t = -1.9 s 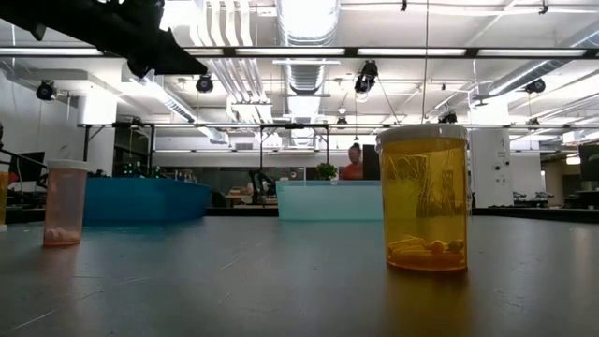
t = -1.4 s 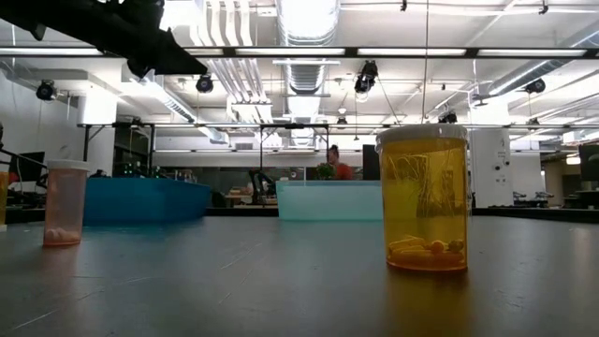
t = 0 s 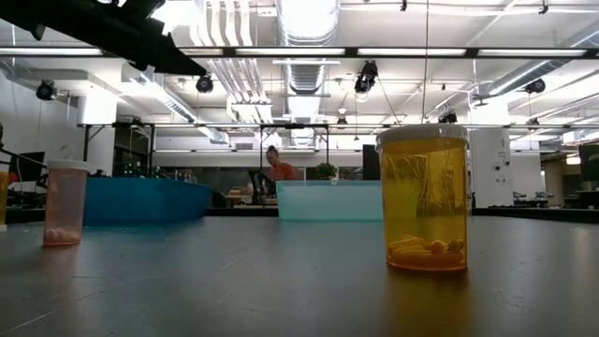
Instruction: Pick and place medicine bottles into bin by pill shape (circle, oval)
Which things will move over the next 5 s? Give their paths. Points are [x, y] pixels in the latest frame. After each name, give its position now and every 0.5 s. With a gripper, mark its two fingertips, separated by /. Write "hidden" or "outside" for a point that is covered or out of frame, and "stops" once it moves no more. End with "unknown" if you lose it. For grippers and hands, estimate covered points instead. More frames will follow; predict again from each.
translucent white pill bottle: hidden hidden hidden [363, 161] [366, 181] hidden hidden hidden hidden hidden hidden
left gripper: [206, 73]/[203, 71] [206, 73]/[203, 71] [206, 74]/[203, 72] [206, 74]/[203, 72] [206, 75]/[203, 73] [206, 75]/[203, 73] [206, 77]/[203, 75] [206, 80]/[203, 78] [204, 73]/[201, 71] [199, 51]/[197, 48] [197, 32]/[193, 29]
right gripper: outside outside outside [359, 157]/[369, 154] [359, 177]/[373, 175] [359, 188]/[375, 186] [356, 183]/[373, 182] [352, 168]/[368, 168] [348, 141]/[359, 137] [342, 94]/[343, 82] [342, 42]/[340, 25]

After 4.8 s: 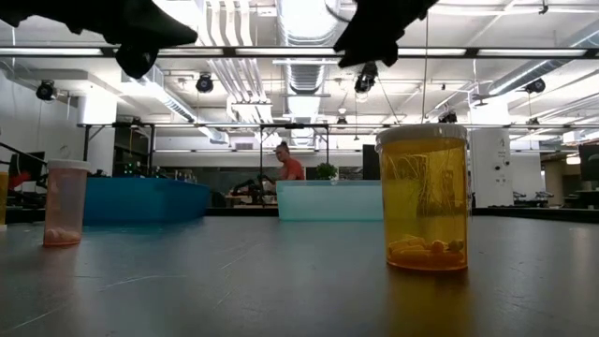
pink pill bottle: [65, 203] [65, 203] [65, 203] [65, 203] [65, 203] [65, 203] [65, 203] [65, 203] [56, 214] [44, 229] [40, 228]
left gripper: [197, 37]/[194, 35] [193, 29]/[189, 26] [176, 40]/[168, 34] [71, 48]/[75, 43] [42, 90]/[50, 98] [39, 96]/[55, 106] [38, 126]/[82, 137] [44, 138]/[91, 147] [53, 161]/[93, 164] [57, 191]/[89, 188] [52, 216]/[73, 210]
right gripper: [339, 66]/[334, 49] [349, 15]/[352, 2] [374, 0]/[378, 0] stops

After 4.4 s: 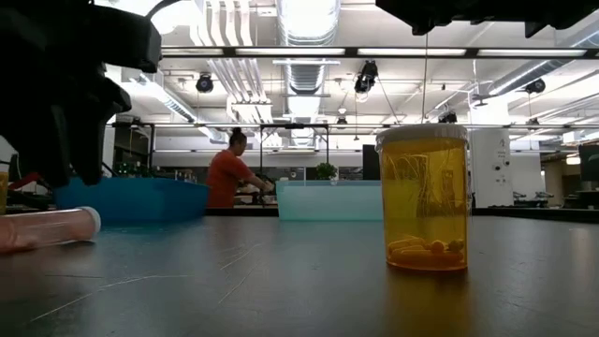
pink pill bottle: [45, 229] [41, 228] [37, 227] [109, 171] [196, 111] [227, 84] [241, 56] [243, 39] stops
left gripper: [58, 186]/[93, 183] [53, 211]/[76, 205] [49, 235]/[59, 227] [123, 183]/[122, 175] [207, 117]/[202, 108] [238, 86]/[233, 77] [252, 56]/[248, 48] [255, 38]/[251, 33] stops
right gripper: [375, 3]/[378, 0] [375, 4]/[378, 0] [375, 6]/[378, 0] [375, 7]/[378, 0] [366, 14]/[369, 5] [344, 34]/[348, 19] [325, 39]/[329, 20] [298, 31]/[300, 11] [264, 26]/[262, 6] [249, 29]/[243, 11] [242, 22]/[238, 14]

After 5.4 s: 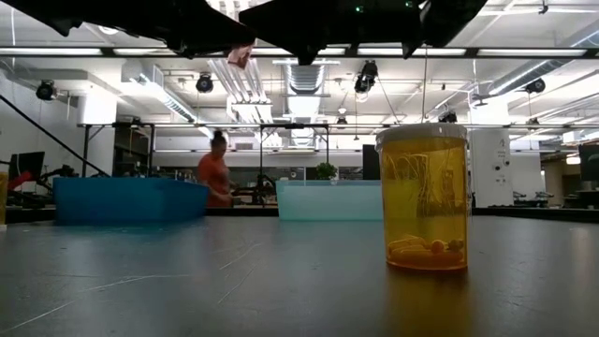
pink pill bottle: [243, 40] [256, 71] [310, 143] hidden hidden hidden hidden hidden hidden hidden hidden
left gripper: [256, 40]/[247, 36] [235, 62]/[236, 52] [226, 67]/[226, 59] [226, 68]/[226, 60] [226, 68]/[226, 60] [226, 69]/[226, 61] [226, 69]/[226, 61] [222, 76]/[222, 63] [217, 85]/[219, 66] [182, 115]/[187, 90] [58, 142]/[63, 130]
right gripper: [242, 22]/[238, 14] [252, 54]/[248, 47] [301, 134]/[301, 130] [311, 168]/[312, 165] [316, 190]/[321, 185] [309, 163]/[321, 164] [313, 181]/[322, 181] [318, 154]/[325, 153] [322, 113]/[327, 111] [324, 71]/[327, 67] [319, 89]/[321, 85]

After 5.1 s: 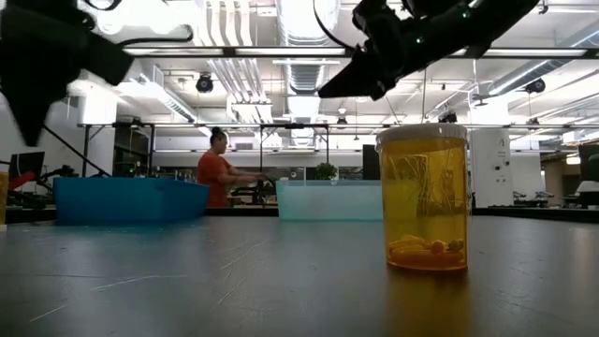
left gripper: [31, 146]/[36, 138] [0, 161]/[0, 153] [4, 171]/[7, 164] [8, 181]/[15, 176] outside outside outside outside outside outside outside
right gripper: [318, 95]/[320, 92] [317, 104]/[316, 99] [317, 104]/[316, 99] [317, 104]/[316, 99] [325, 82]/[325, 76] [339, 45]/[340, 37] [381, 31]/[383, 22] [394, 20]/[396, 12] outside outside outside

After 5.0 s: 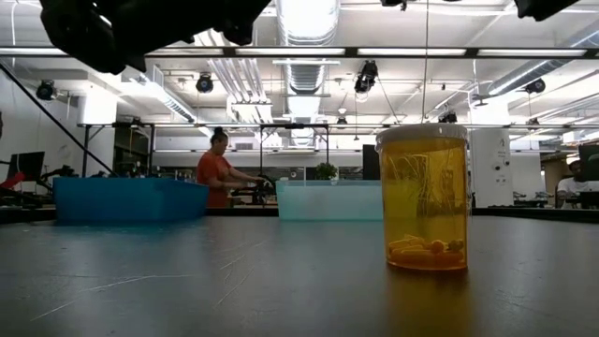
slim amber pill bottle: hidden hidden hidden hidden hidden [304, 2] [326, 51] [343, 143] [350, 185] hidden hidden
left gripper: outside outside outside outside outside [287, 28]/[282, 11] [259, 45]/[257, 34] [250, 56]/[250, 47] [251, 62]/[252, 55] [251, 65]/[252, 60] [252, 69]/[252, 65]
right gripper: outside outside outside outside outside outside [330, 45]/[324, 38] [338, 134]/[347, 134] [343, 179]/[357, 176] [341, 183]/[357, 181] [339, 187]/[357, 185]

